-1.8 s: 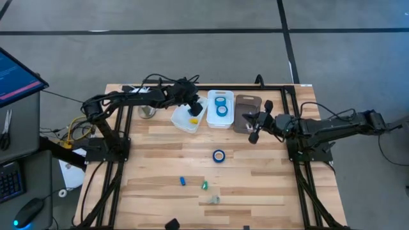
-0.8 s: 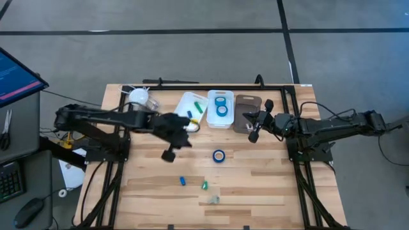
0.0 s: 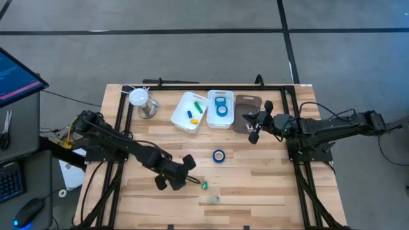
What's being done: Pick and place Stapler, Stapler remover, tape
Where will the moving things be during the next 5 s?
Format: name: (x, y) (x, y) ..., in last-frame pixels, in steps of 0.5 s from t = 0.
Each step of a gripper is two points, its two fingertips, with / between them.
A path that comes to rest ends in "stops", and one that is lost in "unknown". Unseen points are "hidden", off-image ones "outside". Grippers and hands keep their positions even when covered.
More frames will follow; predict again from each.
robot's left gripper: (185, 178)/(185, 178) (186, 177)/(183, 179) (184, 181)/(180, 184) (187, 181)/(181, 185) (186, 181)/(181, 186) (185, 183)/(181, 186) (185, 182)/(183, 184) (195, 154)/(194, 156) (197, 104)/(197, 106) (195, 104)/(196, 106) (195, 111)/(196, 112)

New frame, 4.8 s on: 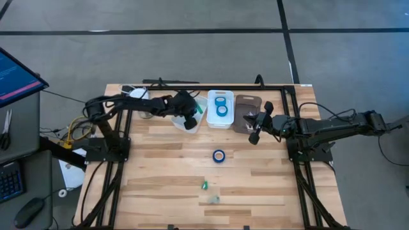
robot's left gripper: (195, 111)/(196, 112) (195, 110)/(196, 113) (196, 105)/(197, 108) (203, 112)/(203, 112) (195, 119)/(195, 119) (183, 120)/(183, 120) stops
robot's right gripper: (243, 117)/(243, 117) (244, 117)/(244, 117) (244, 117)/(244, 117) (243, 117)/(243, 117) (242, 124)/(242, 123) (227, 137)/(230, 133) (220, 155)/(223, 151) (220, 154)/(223, 150) (221, 154)/(224, 150) (219, 149)/(220, 148) (216, 121)/(217, 120)

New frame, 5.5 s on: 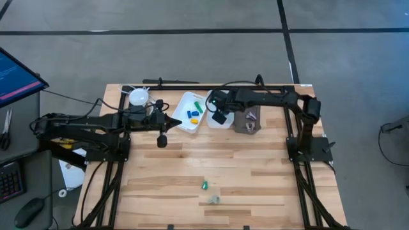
robot's right gripper: (223, 106)/(224, 105) (225, 110)/(226, 108) (220, 108)/(223, 104) (226, 122)/(226, 118) (223, 162)/(222, 157) (219, 191)/(218, 185) (219, 195)/(218, 187) (219, 202)/(217, 192) (217, 202)/(216, 194) stops

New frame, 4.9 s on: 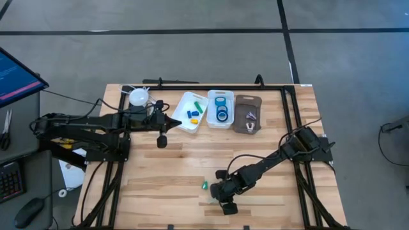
pale green staple remover: (214, 200) (214, 200) hidden hidden hidden hidden hidden hidden (242, 119) stops
robot's left gripper: (182, 123)/(182, 123) (182, 123)/(182, 123) (182, 123)/(182, 123) (181, 124)/(181, 124) (181, 124)/(181, 124) (181, 124)/(181, 124) (181, 124)/(181, 124) (181, 124)/(181, 124) (180, 139)/(180, 139) (190, 147)/(190, 147) (190, 161)/(190, 162)
robot's right gripper: (218, 200)/(217, 196) (218, 198)/(217, 198) (221, 180)/(221, 180) (238, 134)/(238, 134) (250, 115)/(250, 115) (247, 118)/(247, 118) (246, 120)/(247, 117) (236, 124)/(236, 123) (228, 157)/(228, 157) (237, 145)/(237, 145) (242, 132)/(242, 132)

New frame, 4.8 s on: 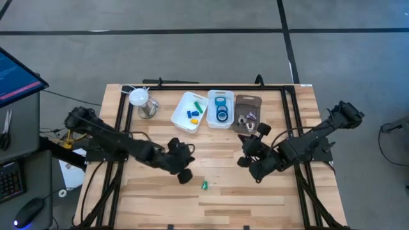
robot's left gripper: (195, 159)/(195, 159) (198, 171)/(198, 171) (208, 186)/(208, 186) (206, 189)/(206, 189) (206, 189)/(206, 189) (204, 179)/(204, 179) (207, 177)/(208, 177) (211, 183)/(211, 183) (210, 184)/(210, 184) (208, 179)/(208, 179) (204, 181)/(205, 183)
robot's right gripper: (238, 136)/(238, 136) (251, 124)/(251, 124) (255, 118)/(255, 118) (251, 119)/(251, 119) (251, 120)/(251, 120) (251, 120)/(251, 120) (251, 122)/(251, 122) stops

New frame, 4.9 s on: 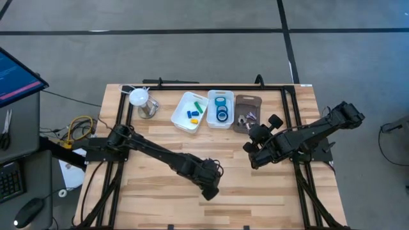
robot's left gripper: (206, 181)/(207, 183) (203, 180)/(207, 185) (204, 181)/(209, 186) (203, 182)/(208, 187) (204, 183)/(207, 186) (205, 183)/(207, 185) (210, 165)/(212, 168) (202, 118)/(204, 120) (190, 105)/(191, 106) (182, 116)/(184, 117) (182, 115)/(186, 117)
robot's right gripper: (252, 125)/(252, 125) (252, 125)/(252, 125) (252, 125)/(252, 125) (252, 125)/(252, 125) (252, 125)/(252, 125) (252, 125)/(252, 125) (252, 126)/(252, 126) (252, 132)/(252, 132) stops

